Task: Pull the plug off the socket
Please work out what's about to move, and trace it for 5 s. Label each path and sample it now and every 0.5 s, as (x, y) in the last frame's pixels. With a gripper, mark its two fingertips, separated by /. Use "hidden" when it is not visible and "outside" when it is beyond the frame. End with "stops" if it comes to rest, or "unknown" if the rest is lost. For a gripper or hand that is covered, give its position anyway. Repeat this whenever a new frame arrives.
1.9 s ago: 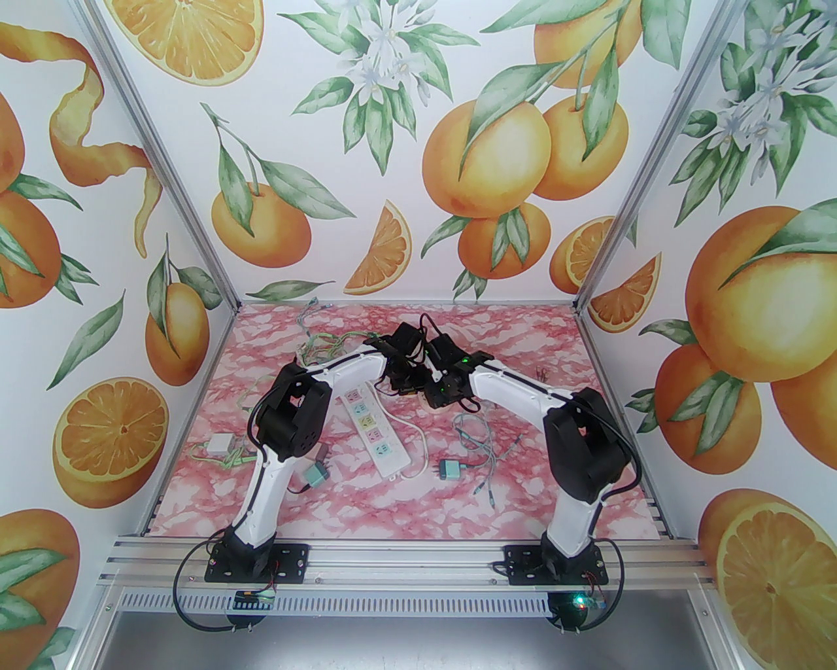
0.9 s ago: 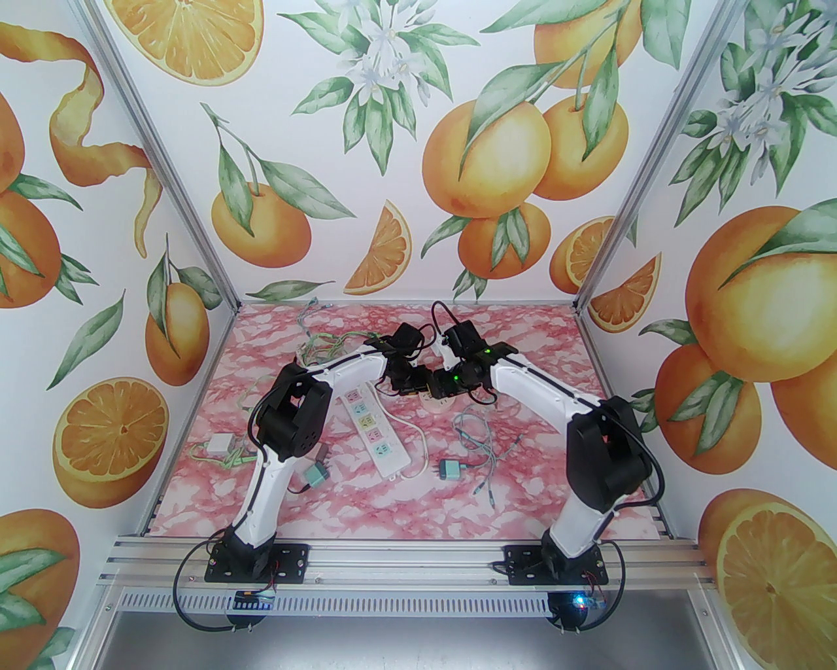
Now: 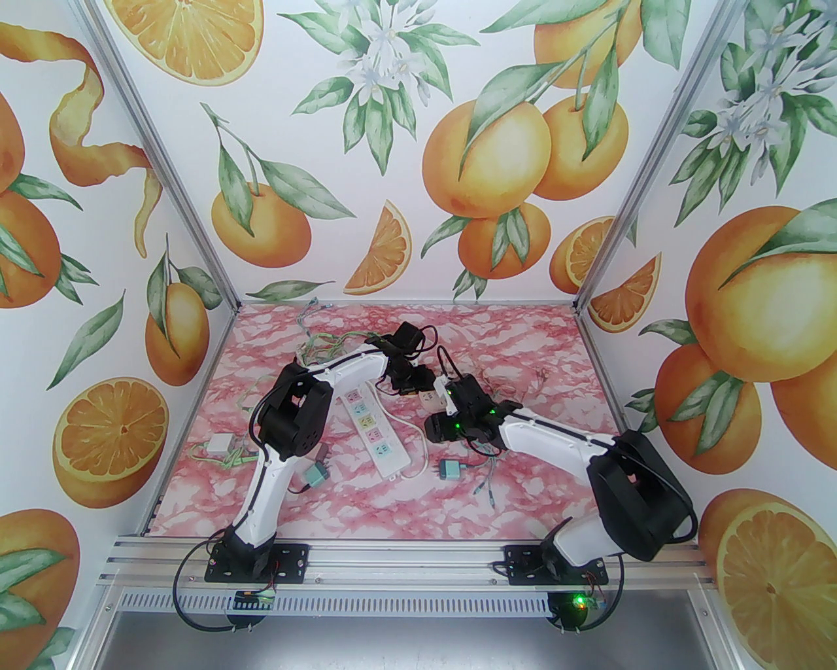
right gripper: (430, 438)/(428, 424) (442, 444)/(441, 425) (440, 422)/(439, 405) (439, 400)/(437, 385) (439, 392)/(438, 378) (439, 393)/(436, 379) (439, 393)/(438, 378) (438, 394)/(435, 379) (439, 393)/(437, 379) stops

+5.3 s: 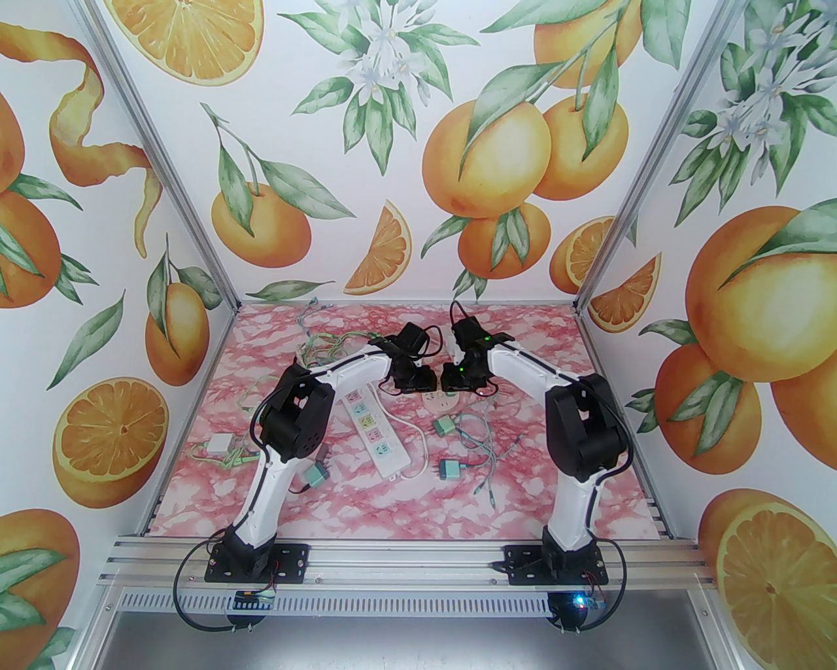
green plug adapter: (443, 425) (443, 425) (443, 425) (443, 425) (443, 425) (442, 425) (447, 427) (454, 427) (473, 419) stops
green plug adapter: hidden hidden hidden hidden hidden hidden hidden (483, 389) (501, 375) (491, 384) (480, 392)
left gripper: (432, 391)/(438, 382) (435, 392)/(441, 383) (437, 393)/(442, 384) (438, 394)/(443, 385) (438, 394)/(443, 385) (437, 394)/(442, 383) (433, 388)/(437, 376) (427, 384)/(430, 370) (415, 387)/(418, 373) (412, 385)/(415, 370) (409, 382)/(412, 368)
right gripper: (445, 390)/(443, 377) (443, 392)/(441, 379) (445, 392)/(442, 379) (446, 391)/(443, 378) (444, 391)/(441, 378) (451, 382)/(451, 368) (465, 390)/(467, 376) (482, 396)/(486, 381) (501, 381)/(508, 368) (493, 382)/(501, 369) (485, 384)/(494, 370)

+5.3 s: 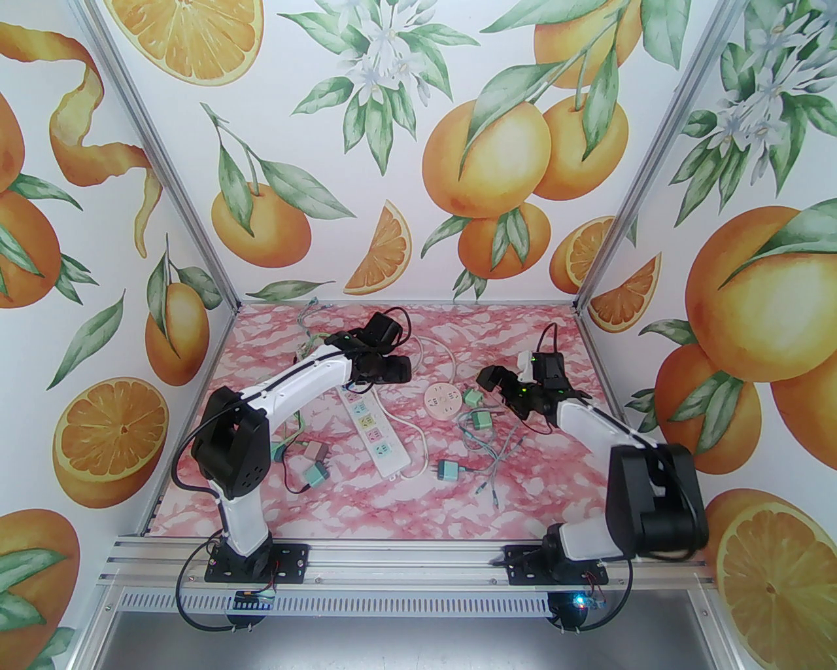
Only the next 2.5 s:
left gripper: (407, 381)/(409, 366) (320, 363)/(339, 360) (260, 376)/(295, 374) (251, 385)/(297, 383) (256, 379)/(307, 379) (256, 377)/(307, 377)
right gripper: (480, 385)/(489, 370) (509, 396)/(518, 380) (523, 401)/(552, 399) (522, 392)/(569, 399) (519, 385)/(570, 390) (511, 386)/(562, 390)

